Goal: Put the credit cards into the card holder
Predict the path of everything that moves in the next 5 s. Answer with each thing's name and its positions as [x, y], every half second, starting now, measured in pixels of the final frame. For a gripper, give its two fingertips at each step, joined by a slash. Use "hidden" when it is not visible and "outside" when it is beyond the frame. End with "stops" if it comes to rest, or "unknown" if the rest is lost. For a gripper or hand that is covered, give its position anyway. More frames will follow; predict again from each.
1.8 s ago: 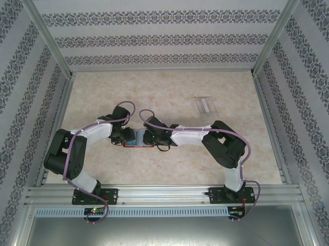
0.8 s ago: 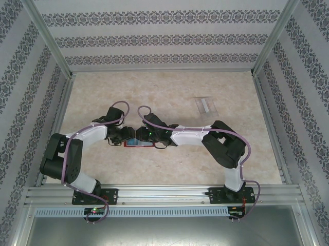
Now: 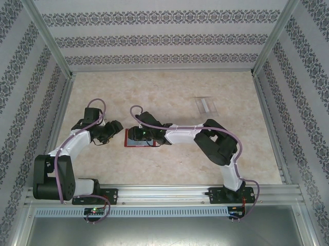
blue credit card: hidden hidden hidden hidden hidden [212, 107] [212, 107] hidden [170, 118] [158, 124] [144, 131]
clear plastic card stand: [206, 106] hidden [208, 108] [209, 108] [210, 109] [213, 109] [215, 108] hidden [216, 106] stops
robot's left gripper: [113, 136]/[121, 129] [120, 137]/[132, 131] [118, 137]/[134, 131] [117, 137]/[132, 131] [117, 138]/[133, 132] [118, 138]/[133, 132] [118, 138]/[133, 132] [118, 136]/[133, 130] [117, 134]/[133, 128] [117, 140]/[133, 134] [117, 145]/[132, 139]
robot's right gripper: [130, 134]/[133, 134] [177, 98]/[195, 97] [202, 102]/[220, 101] [204, 106]/[217, 103] [208, 105]/[218, 103] [211, 103]/[216, 101] [213, 102]/[213, 102] [207, 95]/[207, 95] [182, 113]/[182, 113] [153, 127]/[153, 127] [147, 130]/[147, 130]

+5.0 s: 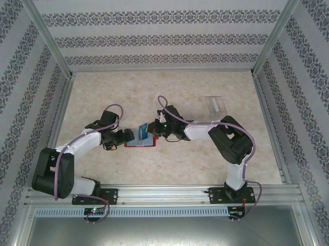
blue credit card: [144, 131] [143, 135] [146, 137] [147, 136] [144, 137] [141, 137] [141, 137] [140, 137] [139, 136] [136, 136] [132, 136]
robot's right gripper: [147, 130]/[147, 130] [146, 134]/[146, 134] [148, 137]/[148, 137] [150, 136]/[150, 136] [146, 137]/[146, 137] [144, 137]/[144, 137] [143, 136]/[143, 136] [143, 136]/[143, 136] [141, 136]/[141, 136] [137, 136]/[137, 136] [134, 136]/[134, 136]

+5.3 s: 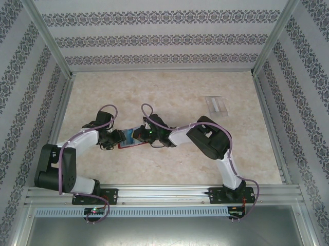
robot's left gripper: [115, 144]/[123, 140] [118, 143]/[125, 139] [117, 140]/[124, 136] [117, 141]/[121, 138] [117, 140]/[120, 138] [113, 141]/[115, 140] [114, 141]/[115, 141] [114, 141]/[117, 139] [111, 141]/[119, 136] [113, 146]/[121, 141] [115, 146]/[121, 142]
robot's right gripper: [133, 136]/[133, 136] [129, 135]/[130, 135] [132, 134]/[134, 135] [135, 133]/[136, 133] [132, 135]/[132, 135] [132, 136]/[132, 136] [129, 137]/[129, 137] [131, 137]/[131, 137] [143, 126]/[149, 125] [151, 135]/[155, 130] [152, 138]/[152, 131]

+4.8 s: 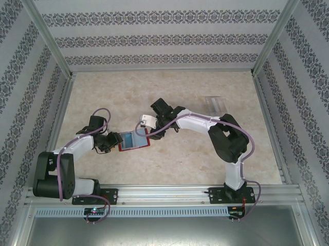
red card holder: [134, 140] [134, 140] [137, 137] [141, 135] [141, 135] [141, 136] [140, 135] [140, 134] [142, 136] stops
blue credit card: [127, 140] [127, 140] [131, 137] [135, 137] [135, 137] [135, 137] [136, 137] [140, 133] hidden hidden hidden
robot's left gripper: [114, 146]/[121, 141] [116, 146]/[122, 141] [119, 144]/[125, 140] [120, 144]/[125, 139] [121, 143]/[126, 139] [121, 143]/[126, 139] [132, 135]/[136, 131] [137, 126]/[141, 123] [138, 131]/[147, 125] [133, 131]/[143, 126] [139, 133]/[143, 132]
robot's right gripper: [151, 136]/[152, 128] [149, 137]/[149, 132] [154, 135]/[154, 131] [157, 128]/[161, 124] [149, 129]/[155, 124] [157, 125]/[158, 125] [154, 128]/[154, 128] [149, 134]/[150, 134] [152, 134]/[153, 134] [152, 133]/[154, 133] [151, 129]/[155, 130]

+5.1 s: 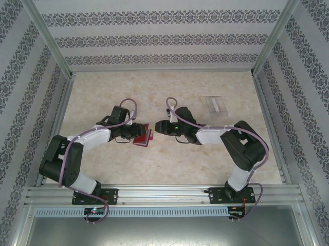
robot's left gripper: [141, 134]/[146, 132] [147, 134]/[153, 133] [150, 134]/[153, 134] [145, 134]/[150, 134] [148, 133]/[148, 133] [148, 133]/[148, 133] [147, 133]/[148, 133] [146, 133]/[146, 133] [145, 132]/[146, 132] [143, 134]/[144, 134] [142, 135]/[142, 135]
robot's right gripper: [155, 127]/[158, 128] [168, 121]/[174, 121] [171, 123]/[177, 122] [170, 124]/[176, 124] [170, 125]/[176, 125] [164, 129]/[170, 128] [151, 131]/[156, 134] [148, 129]/[151, 132] [148, 129]/[149, 130] stops

